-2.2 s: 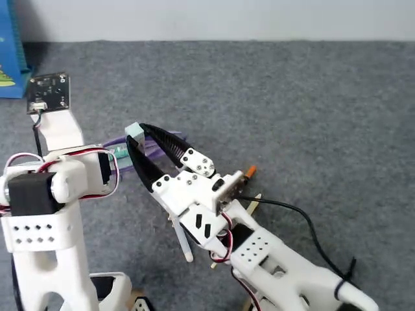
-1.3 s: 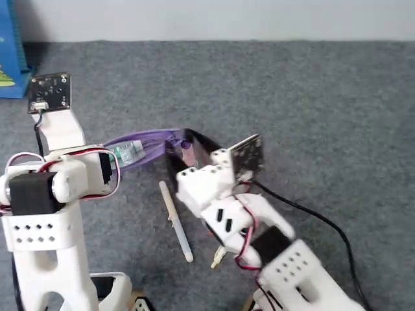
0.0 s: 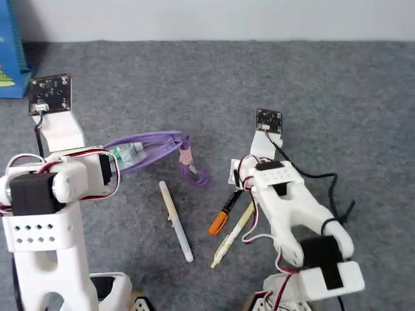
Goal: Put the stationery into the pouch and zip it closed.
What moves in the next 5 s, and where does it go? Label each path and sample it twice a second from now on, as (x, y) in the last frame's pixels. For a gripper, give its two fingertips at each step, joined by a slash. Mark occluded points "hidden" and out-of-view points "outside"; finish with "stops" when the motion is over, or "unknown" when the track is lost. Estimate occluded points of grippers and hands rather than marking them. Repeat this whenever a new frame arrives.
orange and black marker: (232, 200) (221, 190) (210, 181) (187, 157) (159, 125) (149, 133) (139, 148) (124, 154) (110, 159) stops
right gripper: (235, 185)/(250, 185) (220, 169)/(233, 168) (204, 153)/(217, 150) (181, 129)/(194, 124) (158, 103)/(172, 97) (149, 113)/(164, 103) (168, 144)/(185, 134) (203, 176)/(224, 171) (238, 208)/(263, 208) (239, 210)/(255, 212) (242, 201)/(251, 202)

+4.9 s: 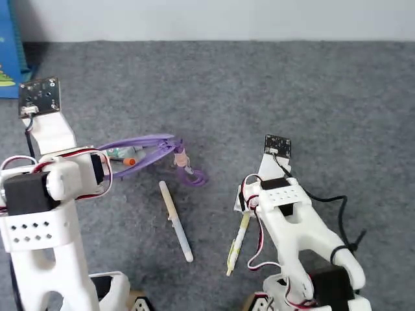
purple mesh zipper pouch: (133, 157) (133, 157) (133, 157) (133, 157) (133, 158) (133, 159) (131, 159) (122, 159) (115, 159) (106, 159) (105, 158)
pale green eraser: (127, 155) (127, 155) (127, 155) (127, 155) (127, 156) (125, 156) (124, 156) (116, 157) (114, 157) hidden hidden
green and white glue stick: (119, 152) (119, 152) (119, 152) (119, 152) (119, 152) (117, 153) (116, 153) (109, 154) (101, 155) (88, 156) (85, 156)
orange and black marker: (110, 159) (110, 159) (110, 159) (110, 159) (112, 159) (118, 158) (120, 157) (114, 158) (105, 158) (93, 158) (91, 157)
yellow pen: (241, 235) (236, 200) (198, 169) (166, 129) (141, 124) (122, 155) (119, 161) (111, 162) (104, 162) (94, 162) (93, 161)
cream and white pen: (176, 221) (176, 221) (176, 221) (176, 221) (176, 221) (176, 221) (176, 221) (176, 221) (176, 221) (175, 222) (186, 217)
left gripper: (89, 163)/(93, 167) (89, 163)/(93, 167) (89, 163)/(93, 167) (89, 163)/(93, 167) (89, 163)/(93, 167) (89, 163)/(93, 167) (87, 164)/(91, 167) (79, 165)/(83, 168) (74, 165)/(78, 168) (69, 165)/(73, 169) (68, 166)/(72, 169)
right gripper: (245, 209)/(253, 211) (231, 170)/(243, 168) (193, 146)/(207, 140) (166, 110)/(183, 103) (145, 105)/(163, 94) (142, 135)/(164, 113) (181, 156)/(195, 146) (190, 190)/(206, 181) (169, 204)/(188, 193) (162, 204)/(176, 197) (172, 196)/(181, 192)

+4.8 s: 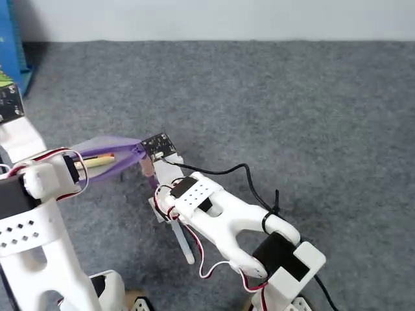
purple mesh zipper pouch: (102, 160) (108, 155) (137, 154) stops
green and white glue stick: (85, 157) (85, 155) (117, 150) (117, 150) (118, 150) (118, 150) (118, 151) (118, 151) hidden hidden hidden
orange and black marker: (90, 159) (92, 155) (128, 154) (128, 154) (128, 155) (128, 155) (129, 155) (129, 154) hidden hidden hidden
yellow pen: (91, 163) (97, 159) (128, 156) (128, 156) (128, 157) (128, 158) (129, 157) (130, 157) (132, 154) stops
cream and white pen: (175, 224) (201, 208) (212, 189) (191, 153) (171, 134) (152, 115) (142, 140) (132, 165) (127, 156) stops
left gripper: (65, 167)/(69, 170) (72, 165)/(76, 168) (95, 159)/(99, 163) stops
right gripper: (161, 203)/(170, 199) (188, 186)/(198, 182) (202, 168)/(213, 163) (185, 136)/(200, 129) (166, 118)/(180, 111) (147, 100)/(160, 94) (144, 134)/(158, 128) (141, 169)/(156, 163) (164, 171)/(195, 155) (179, 173)/(213, 158) (178, 166)/(210, 154)

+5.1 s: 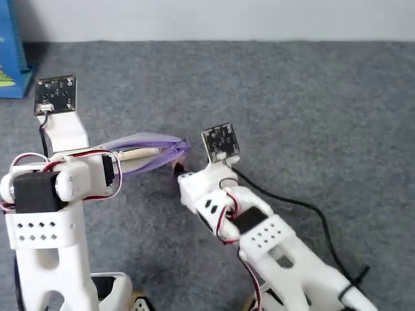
purple mesh zipper pouch: (139, 154) (139, 154) (139, 154) (139, 153) (134, 154) (150, 151) (179, 152) (208, 160) (225, 167) (227, 172) (227, 176)
pale green eraser: hidden hidden hidden hidden hidden hidden hidden hidden (194, 160) (193, 166) (193, 170)
green and white glue stick: hidden hidden hidden hidden hidden hidden hidden hidden (204, 152) (205, 158) (204, 162)
orange and black marker: hidden hidden hidden hidden hidden (166, 157) (177, 157) (196, 157) (207, 158) (207, 164) (207, 168)
yellow pen: (132, 154) (132, 154) (132, 154) (132, 152) (130, 154) (149, 154) (178, 156) (203, 161) (218, 165) (218, 171) (218, 175)
cream and white pen: (128, 155) (128, 155) (128, 154) (129, 154) (126, 154) (149, 156) (177, 160) (196, 166) (208, 171) (209, 176) (209, 180)
left gripper: (98, 161)/(102, 165) (98, 161)/(102, 165) (98, 161)/(102, 165) (98, 161)/(102, 165) (94, 161)/(97, 164) (120, 138)/(124, 141) (125, 135)/(154, 147) (102, 156)/(173, 183) (105, 170)/(187, 206) (146, 175)/(196, 208) (177, 180)/(205, 214)
right gripper: (177, 164)/(209, 153) (177, 165)/(207, 153) (177, 160)/(201, 149) (178, 151)/(192, 141) (182, 160)/(196, 151) (184, 196)/(199, 187) (188, 213)/(204, 205) (195, 207)/(212, 200) (199, 206)/(217, 198) (202, 210)/(220, 202) (204, 216)/(222, 207)

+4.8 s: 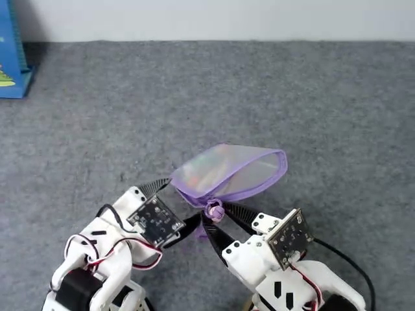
purple mesh zipper pouch: (228, 174) (227, 179) (226, 182) (223, 179) (219, 181) (218, 179) (216, 175) (203, 155) (197, 146) stops
pale green eraser: (193, 168) (193, 173) (192, 178) (190, 180) (189, 180) (188, 179) (184, 176) hidden hidden hidden hidden
green and white glue stick: (205, 160) (203, 165) (202, 170) (201, 172) (200, 171) (198, 169) (192, 164) hidden hidden hidden hidden
orange and black marker: (207, 166) (207, 171) (207, 175) (205, 177) (205, 178) (203, 175) (197, 171) (199, 148) (195, 143) stops
yellow pen: (219, 173) (218, 178) (217, 182) (215, 182) (214, 184) (213, 183) (208, 178) (203, 154) (198, 144) stops
cream and white pen: (209, 178) (208, 183) (207, 187) (206, 187) (205, 188) (204, 187) (199, 182) (200, 156) (196, 148) stops
left gripper: (172, 179)/(203, 212) (184, 183)/(207, 216) (196, 188)/(210, 218) (202, 197)/(209, 210) (198, 201)/(205, 212) (198, 200)/(204, 211) (193, 198)/(198, 208) (174, 184)/(183, 191) (166, 178)/(176, 183) stops
right gripper: (203, 211)/(221, 203) (205, 222)/(223, 212) (207, 228)/(225, 217) (220, 204)/(236, 194) (254, 164)/(266, 158) (263, 174)/(288, 173) (306, 173)/(342, 178) (327, 182)/(366, 188) (315, 187)/(355, 188) (221, 207)/(254, 187) (198, 192)/(224, 169)

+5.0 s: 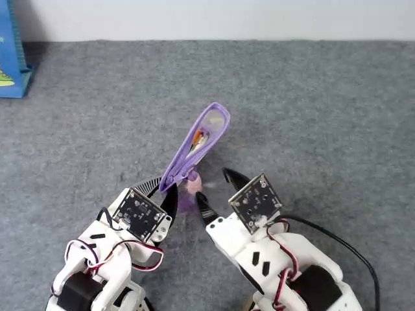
purple mesh zipper pouch: (197, 146) (197, 146) (198, 146) (200, 145) (201, 146) (202, 146) (210, 157) (223, 181) (216, 200) (197, 203) (185, 196)
pale green eraser: hidden hidden hidden hidden hidden hidden hidden (182, 181) (176, 184) (161, 179) (150, 173)
green and white glue stick: hidden hidden hidden hidden hidden hidden hidden (181, 167) (178, 169) (165, 164) (153, 157)
orange and black marker: (195, 143) (195, 143) (196, 143) (198, 142) hidden hidden hidden (201, 177) (195, 187) (181, 186) (170, 181)
yellow pen: (198, 144) (198, 144) (200, 144) (200, 145) hidden hidden hidden (215, 174) (209, 188) (194, 189) (184, 184)
cream and white pen: (196, 148) (196, 148) (198, 148) (198, 148) hidden hidden hidden (210, 186) (202, 199) (185, 200) (175, 195)
left gripper: (166, 178)/(176, 183) (166, 178)/(176, 183) (167, 178)/(177, 183) (172, 176)/(180, 183) (173, 175)/(180, 182) (173, 175)/(180, 182) (167, 175)/(186, 187) (154, 177)/(193, 196) (135, 180)/(176, 190) (109, 180)/(150, 182) (105, 184)/(146, 186)
right gripper: (198, 192)/(224, 169) (180, 187)/(206, 164) (195, 174)/(207, 163) (224, 149)/(233, 139) (247, 121)/(257, 112) (263, 103)/(273, 94) (276, 115)/(286, 107) (295, 156)/(304, 152) (290, 197)/(299, 194) (272, 206)/(281, 203) (258, 203)/(266, 200)

